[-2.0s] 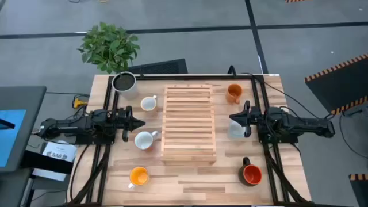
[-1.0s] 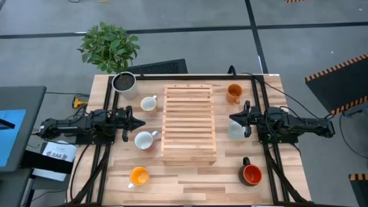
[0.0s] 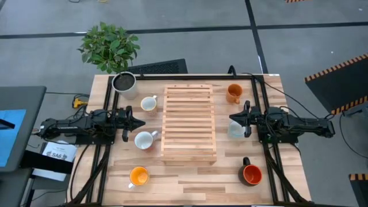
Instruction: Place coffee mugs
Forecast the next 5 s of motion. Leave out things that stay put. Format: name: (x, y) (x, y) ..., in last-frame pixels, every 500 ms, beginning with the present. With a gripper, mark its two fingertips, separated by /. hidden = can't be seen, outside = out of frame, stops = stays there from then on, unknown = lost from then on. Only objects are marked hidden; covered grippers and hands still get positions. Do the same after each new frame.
orange mug: (234, 94) (234, 94) (234, 94) (234, 94) (234, 94) (234, 94) (234, 94) (235, 92) (234, 85) (215, 85) (207, 89)
robot's right gripper: (229, 117)/(229, 116) (229, 117)/(229, 116) (250, 100)/(249, 99) (248, 83)/(248, 83) (234, 83)/(238, 84) (239, 90)/(246, 92) (238, 94)/(246, 95) (241, 93)/(242, 93) (242, 80)/(243, 80) (211, 84)/(212, 84) (211, 85)/(212, 84)

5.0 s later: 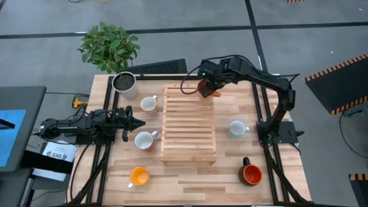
robot's left gripper: (146, 124)/(146, 124) (146, 124)/(146, 124) (146, 124)/(146, 124) (146, 124)/(146, 124) (146, 124)/(146, 124) (145, 122)/(145, 122) (141, 110)/(140, 110) (146, 106)/(148, 113) (148, 107)/(149, 116) (149, 107)/(149, 114) (148, 109)/(148, 110)
robot's right gripper: (211, 85)/(212, 84) (208, 86)/(209, 85) (202, 86)/(207, 83) (203, 84)/(209, 78) (222, 91)/(228, 84) (220, 96)/(224, 91) (213, 103)/(217, 97) (217, 97)/(220, 91) stops

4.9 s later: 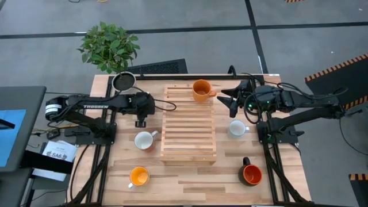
patterned mug with yellow rim: (148, 105) (143, 89) (161, 83) (173, 89) stops
robot's left gripper: (148, 110)/(148, 111) (148, 95)/(148, 95) (165, 92)/(165, 92) (174, 100)/(174, 100) (175, 99)/(175, 100) (175, 98)/(174, 100) (179, 93)/(178, 99) (179, 87)/(178, 95) (179, 87)/(178, 95) (174, 91)/(174, 100) (154, 94)/(153, 100)

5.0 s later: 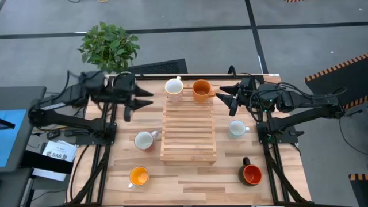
light blue mug: (237, 129) (237, 129) (237, 129) (237, 129) (237, 129) (237, 128) (226, 124) (209, 118) (206, 112) (204, 111) (203, 108)
robot's left gripper: (154, 94)/(153, 100) (145, 91)/(145, 97) (148, 93)/(148, 99) stops
robot's right gripper: (216, 94)/(220, 88) (218, 101)/(221, 95) (239, 125)/(246, 122) (238, 126)/(245, 122) (238, 127)/(244, 123) (243, 125)/(243, 124) (231, 117)/(231, 117) (212, 108)/(213, 107) (210, 106)/(211, 104) (208, 105)/(210, 104) (206, 105)/(210, 101)

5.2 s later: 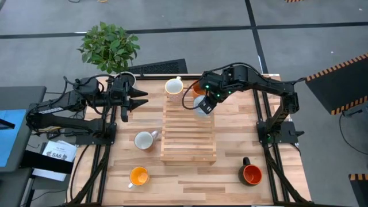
white and terracotta mug: (145, 141) (145, 141) (145, 141) (145, 141) (145, 141) (145, 142) (144, 143) (143, 125) (169, 117) (173, 113) (174, 110)
robot's left gripper: (148, 94)/(148, 99) (148, 94)/(148, 99) (151, 97)/(151, 102) (143, 115)/(144, 119) (140, 128)/(140, 133) (141, 132)/(142, 137) (142, 137)/(142, 138) (139, 118)/(139, 118) (167, 107)/(167, 108) (172, 102)/(172, 102) (174, 101)/(174, 101)
robot's right gripper: (206, 104)/(210, 100) (210, 102)/(214, 98) (229, 105)/(234, 100) (235, 111)/(240, 108) (234, 109)/(239, 106) (234, 108)/(239, 104) (233, 107)/(238, 103) (232, 107)/(237, 103) (228, 106)/(233, 102) stops

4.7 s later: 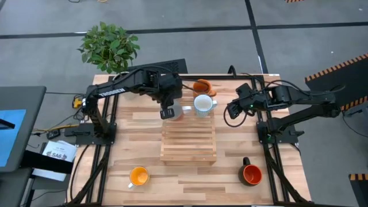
black mug with red interior: (250, 174) (250, 174) (250, 174) (250, 174) (250, 174) (250, 174) (250, 174) (250, 174) (252, 175) (245, 167) (230, 151)
robot's left gripper: (173, 101)/(173, 102) (174, 101)/(174, 103) (175, 96)/(175, 101) (174, 88)/(175, 95) (169, 80)/(171, 88) (164, 101)/(165, 107) (154, 99)/(155, 106) stops
robot's right gripper: (227, 105)/(232, 101) (226, 104)/(231, 101) (226, 104)/(231, 101) (226, 104)/(231, 101) (228, 105)/(233, 102) (233, 133)/(236, 129) (246, 166)/(252, 165) (243, 180)/(249, 179) (242, 181)/(247, 180) (243, 183)/(243, 183) (211, 145)/(212, 144)

